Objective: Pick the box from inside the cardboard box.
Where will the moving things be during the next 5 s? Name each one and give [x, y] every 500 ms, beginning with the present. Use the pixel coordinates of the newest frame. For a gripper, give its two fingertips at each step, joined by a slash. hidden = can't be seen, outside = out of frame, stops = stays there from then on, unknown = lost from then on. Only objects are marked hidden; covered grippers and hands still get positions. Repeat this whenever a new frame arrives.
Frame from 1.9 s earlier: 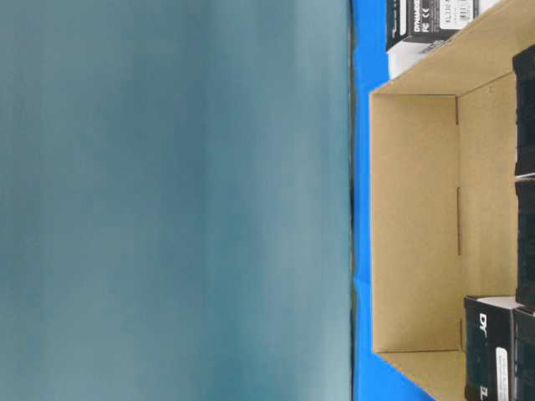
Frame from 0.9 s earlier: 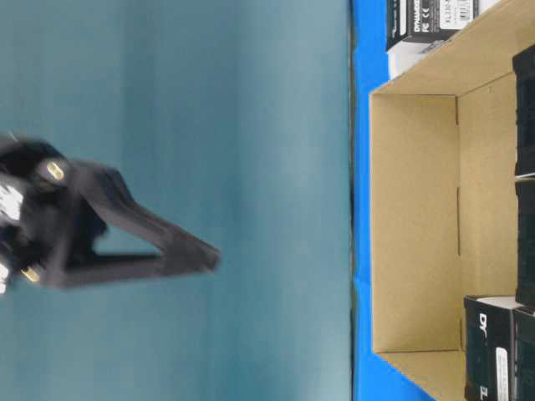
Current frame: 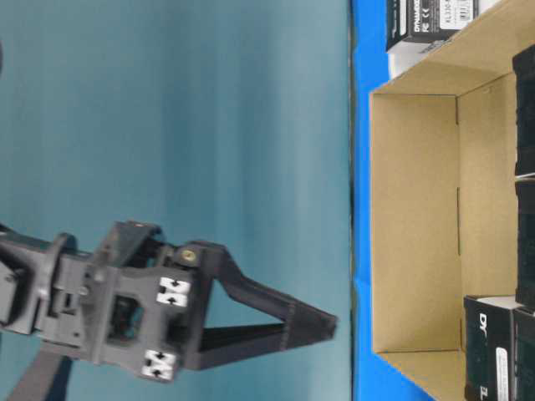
small black and white Dynamixel box: [504, 349] [504, 349] [504, 349] [504, 349] [494, 346] [480, 338] [472, 334] stops
robot's right gripper: [316, 345]/[316, 345] [405, 387]/[377, 351] [468, 391]/[422, 349] [497, 399]/[444, 355] [511, 379]/[456, 339] [473, 363]/[432, 321] [458, 354]/[421, 316] [223, 348]/[235, 314] [47, 327]/[94, 304] [86, 323]/[125, 301] [291, 326]/[283, 304]

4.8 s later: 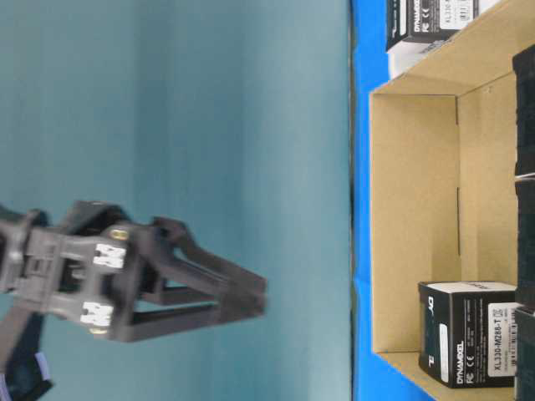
small black and white Dynamixel box: [472, 334] [472, 334] [472, 334] [472, 334] [472, 334] [472, 334] [473, 335] [284, 305] [129, 231] [9, 125] [115, 29]
robot's right gripper: [234, 322]/[242, 301] [358, 342]/[332, 318] [427, 355]/[384, 329] [460, 361]/[410, 335] [506, 349]/[447, 325] [504, 352]/[451, 329] [499, 349]/[461, 334] [304, 329]/[294, 315] [75, 255]/[96, 251] outside/[14, 141] [96, 3]/[118, 23]

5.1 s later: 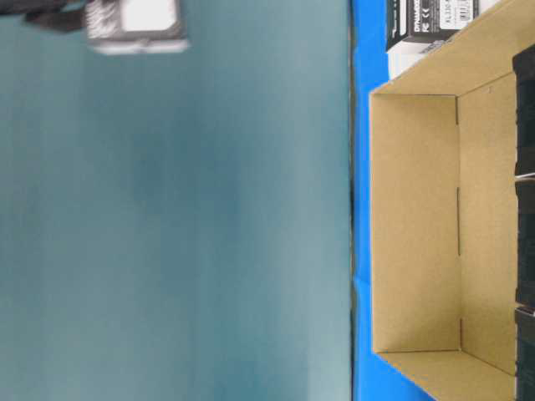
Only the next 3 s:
small black and white Dynamixel box: [137, 10] [337, 0] [436, 2] [446, 3] [455, 4] [462, 5] [462, 5]
robot's right gripper: outside/[156, 13] outside outside outside outside outside/[417, 0] outside/[204, 19]

